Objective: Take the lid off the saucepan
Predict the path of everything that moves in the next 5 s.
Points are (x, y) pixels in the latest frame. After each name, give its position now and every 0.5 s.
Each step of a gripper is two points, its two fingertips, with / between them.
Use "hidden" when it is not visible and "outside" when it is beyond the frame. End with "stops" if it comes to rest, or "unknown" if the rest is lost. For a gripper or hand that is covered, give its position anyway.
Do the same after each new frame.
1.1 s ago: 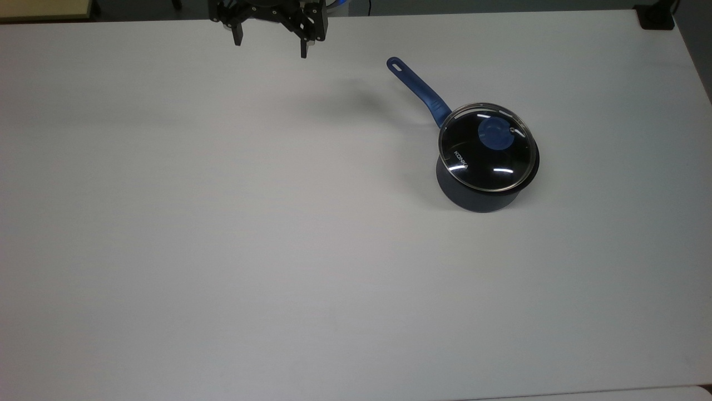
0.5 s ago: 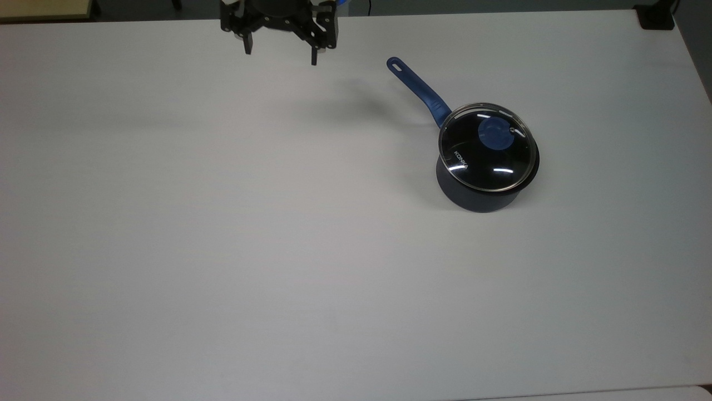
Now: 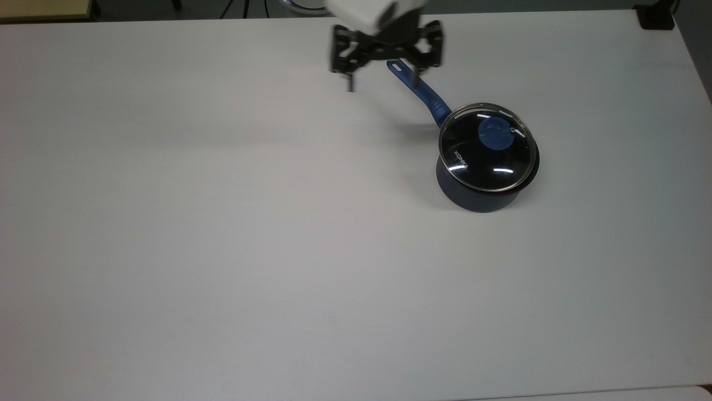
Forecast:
glass lid with blue knob: (487, 147) (487, 147) (487, 147) (487, 147) (487, 148) (486, 150) (458, 151) (382, 156) (343, 162) (331, 164) (315, 164)
robot gripper: (350, 91)/(415, 86) (440, 120)/(498, 107) (462, 140)/(516, 128) (471, 138)/(522, 127) (472, 140)/(518, 131) (475, 141)/(513, 134) (446, 142)/(482, 136) (370, 147)/(406, 141) (330, 155)/(364, 151) (317, 156)/(351, 152) (293, 153)/(336, 153)

